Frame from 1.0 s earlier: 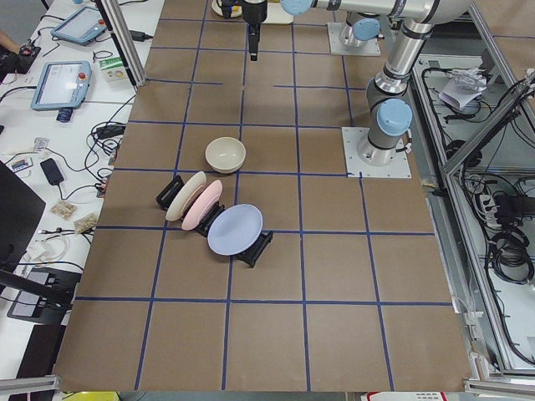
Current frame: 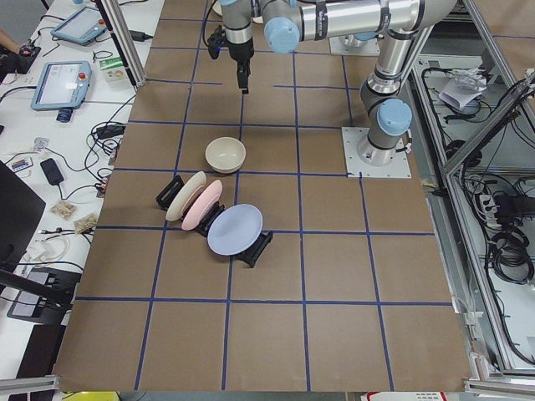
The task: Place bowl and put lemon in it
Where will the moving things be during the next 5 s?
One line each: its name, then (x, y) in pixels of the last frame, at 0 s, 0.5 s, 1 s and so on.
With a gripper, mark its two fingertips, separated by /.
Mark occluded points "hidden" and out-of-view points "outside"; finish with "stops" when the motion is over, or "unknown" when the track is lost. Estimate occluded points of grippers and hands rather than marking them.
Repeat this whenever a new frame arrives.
cream bowl: (226, 155) (226, 155) (226, 155) (226, 155) (225, 154) (224, 152) (225, 142) (228, 125) (232, 101) (237, 78) (239, 75)
right gripper: (245, 94)/(244, 89) (234, 135)/(233, 129) (224, 169)/(224, 162) (222, 179)/(222, 171) (221, 181)/(222, 173) (219, 174)/(220, 169) (220, 162)/(221, 159) (224, 144)/(225, 141) (229, 118)/(230, 116) (235, 93)/(235, 91) (236, 90)/(236, 86)

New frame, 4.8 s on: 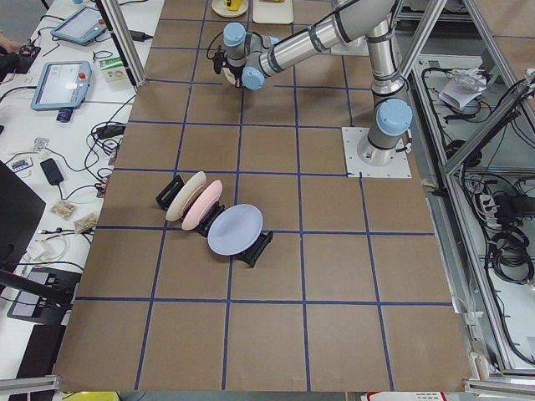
yellow lemon: (232, 4) hidden hidden hidden (239, 29) (239, 49) (240, 67) (241, 74) stops
right gripper: (237, 88)/(237, 85) (234, 94)/(234, 87) (229, 82)/(230, 77) (241, 68)/(241, 63) (252, 56)/(251, 51) stops
left gripper: (228, 7)/(232, 3) outside outside outside (236, 33)/(239, 27) (235, 53)/(239, 47) (235, 71)/(239, 65) (236, 78)/(240, 73) (236, 70)/(239, 64) (236, 59)/(238, 53) (235, 45)/(236, 39)

